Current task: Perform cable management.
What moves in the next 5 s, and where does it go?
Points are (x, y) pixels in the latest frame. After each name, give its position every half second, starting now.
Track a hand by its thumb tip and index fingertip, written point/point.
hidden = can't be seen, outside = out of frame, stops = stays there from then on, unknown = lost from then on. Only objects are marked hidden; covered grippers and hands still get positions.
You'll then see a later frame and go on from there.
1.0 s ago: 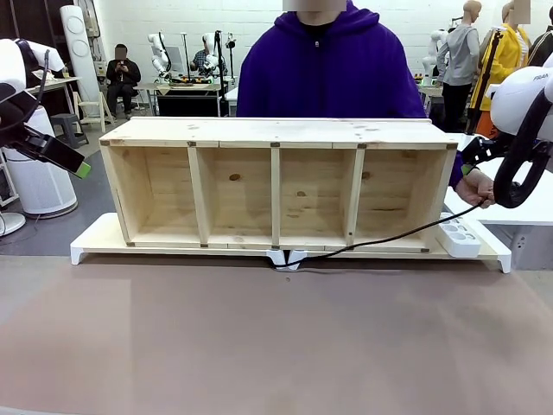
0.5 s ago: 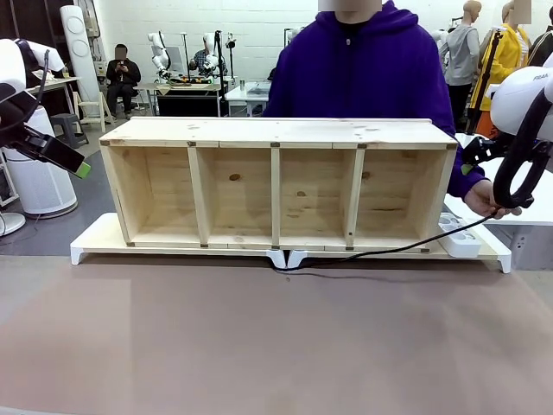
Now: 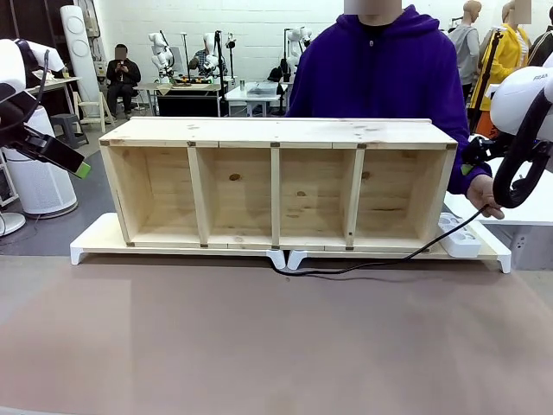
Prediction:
black power cable: (391, 262) (394, 279) (397, 296) (401, 310) (404, 311) stops
human hand: (497, 204)/(502, 216) (503, 190)/(509, 199) (510, 175)/(517, 183) (509, 168)/(517, 174) (477, 191)/(489, 200) (446, 214)/(461, 225) (446, 214)/(459, 224) (444, 215)/(457, 224) (443, 216)/(455, 226) (448, 217)/(457, 221) (451, 217)/(459, 216)

